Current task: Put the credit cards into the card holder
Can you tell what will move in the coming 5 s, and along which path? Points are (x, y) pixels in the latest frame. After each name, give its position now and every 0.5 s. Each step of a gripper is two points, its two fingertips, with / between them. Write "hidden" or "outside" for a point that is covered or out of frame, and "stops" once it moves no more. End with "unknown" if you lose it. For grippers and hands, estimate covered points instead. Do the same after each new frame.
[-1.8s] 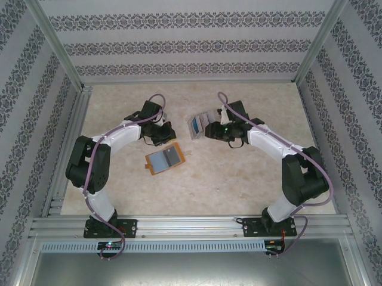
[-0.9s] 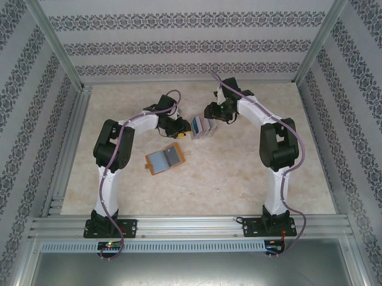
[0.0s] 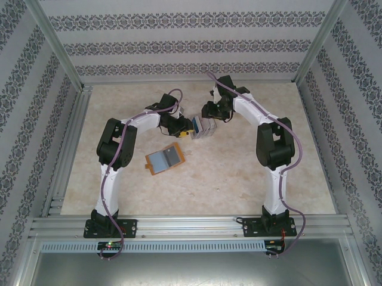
orange card with black stripe: hidden hidden hidden (214, 111) (207, 114) (200, 116) (198, 115) (193, 118) (178, 134) (164, 154) (162, 159)
robot's left gripper: (188, 134)/(193, 131) (188, 134)/(193, 131) (189, 134)/(194, 131) (189, 126)/(194, 124) (192, 118)/(196, 116) (193, 118)/(195, 115) (191, 117)/(193, 114) (192, 113)/(192, 113) (171, 132)/(172, 132) (160, 158)/(160, 158) (159, 156)/(159, 156)
robot's right gripper: (204, 117)/(212, 118) (206, 114)/(212, 115) (213, 114)/(214, 114) (216, 108)/(217, 108) (211, 110)/(211, 110) (203, 115)/(203, 115) (204, 111)/(204, 111) (199, 113)/(200, 113) (188, 129)/(191, 131) (175, 153)/(178, 154) (175, 155)/(179, 156)

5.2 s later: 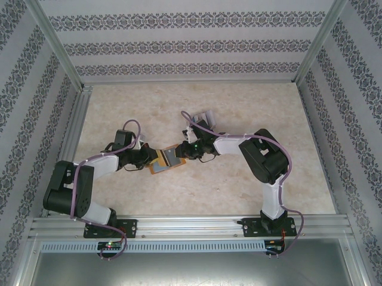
orange card with black stripe: (162, 159) (164, 159) (165, 159) (165, 159) (165, 157) (170, 155) (171, 154) (169, 155) stops
robot's left gripper: (159, 157)/(159, 157) (160, 158)/(160, 158) (162, 158)/(162, 158) (162, 158)/(162, 158) (161, 157)/(161, 157) (165, 155)/(165, 155) (165, 154)/(168, 151) (158, 156)/(163, 153) (155, 154)/(157, 154) (154, 158)/(154, 158) (154, 158)/(154, 158)
robot's right gripper: (176, 156)/(179, 157) (175, 156)/(179, 156) (176, 156)/(179, 156) (176, 156)/(179, 156) (175, 155)/(179, 156) (175, 155)/(179, 156) (176, 156)/(179, 157) (176, 156)/(180, 157) (173, 154)/(177, 155) (155, 153)/(159, 153) (154, 155)/(159, 155)

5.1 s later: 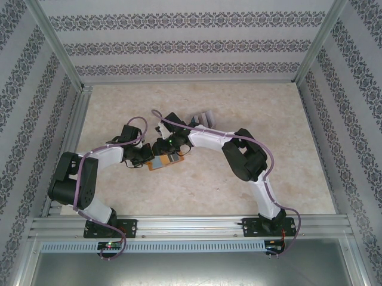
robot's left gripper: (153, 158)/(153, 158) (153, 158)/(153, 158) (154, 158)/(154, 158) (154, 158)/(154, 158) (152, 144)/(156, 142) (157, 139)/(161, 136) (169, 123)/(173, 120) (181, 126)/(186, 122) (183, 128)/(189, 125) (188, 128)/(193, 124) (190, 128)/(195, 124)
robot's right gripper: (154, 155)/(158, 154) (159, 158)/(163, 158) (166, 155)/(170, 155) (168, 153)/(173, 153) (174, 162)/(178, 162) (180, 151)/(185, 151) (207, 123)/(212, 125) (212, 117)/(218, 119) (211, 115)/(218, 118) (211, 116)/(217, 118) (206, 117)/(213, 119)

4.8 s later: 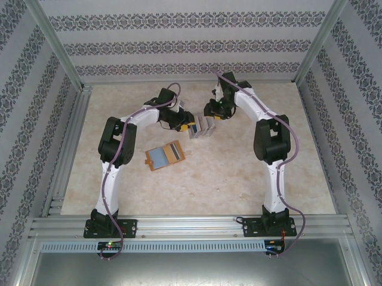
red credit card: hidden hidden hidden hidden hidden (214, 114) (202, 122) (189, 137) (181, 144) (173, 151) (171, 151)
robot's left gripper: (189, 127)/(195, 124) (190, 128)/(195, 124) (190, 128)/(195, 124) (190, 128)/(195, 124) (190, 127)/(195, 124) (189, 127)/(195, 123) (184, 127)/(189, 123) (166, 139)/(172, 134) (151, 149)/(156, 144) (147, 156)/(152, 152) (145, 162)/(150, 158)
robot's right gripper: (207, 116)/(214, 118) (204, 117)/(211, 119) (204, 115)/(211, 117) (210, 116)/(211, 116) (213, 115)/(213, 115) (216, 112)/(216, 112) (204, 121)/(205, 121) (191, 135)/(192, 135) (183, 142)/(184, 142) (175, 149)/(176, 149) (173, 148)/(174, 148)

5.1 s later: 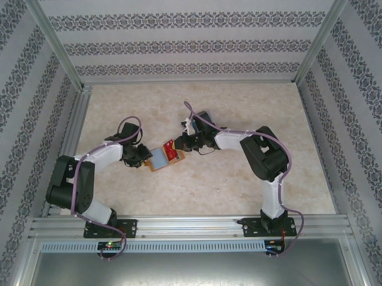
red credit card: (171, 150) (170, 150) (169, 151) (169, 153) (168, 153) (168, 154) (168, 155) (167, 155) (167, 155) (164, 157) (162, 159)
robot's right gripper: (173, 148)/(174, 148) (172, 147)/(173, 148) (172, 148)/(172, 148) (171, 150)/(171, 151) (168, 153)/(168, 153) (166, 153)/(167, 153) (169, 152)/(174, 152) (172, 150)/(175, 150) (172, 154)/(174, 154) (169, 156)/(170, 156) (165, 157)/(167, 157)

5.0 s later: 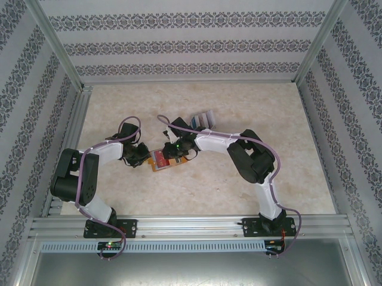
orange card holder wallet: (168, 158) (169, 158) (169, 158) (169, 158) (169, 158) (172, 158) (175, 157) (177, 156) stops
orange card with black stripe: (175, 156) (176, 156) (176, 156) (176, 156) (176, 156) (180, 156) (182, 155) (184, 154) stops
red credit card: (162, 159) (162, 159) (162, 159) (162, 159) (162, 159) (165, 159) (167, 158) (169, 158) stops
robot's left gripper: (148, 160)/(149, 159) (149, 159)/(150, 159) (149, 159)/(150, 158) (149, 159)/(150, 158) (149, 159)/(150, 158) (149, 159)/(150, 158) (150, 159)/(150, 158) (150, 158)/(151, 158) (159, 158)/(165, 155) (162, 155)/(171, 153) (161, 159)/(171, 160)
robot's right gripper: (165, 157)/(167, 157) (163, 157)/(165, 156) (165, 155)/(167, 155) (167, 156)/(169, 155) (163, 158)/(165, 157) (168, 156)/(170, 156) (170, 156)/(172, 156) (174, 154)/(177, 154) stops

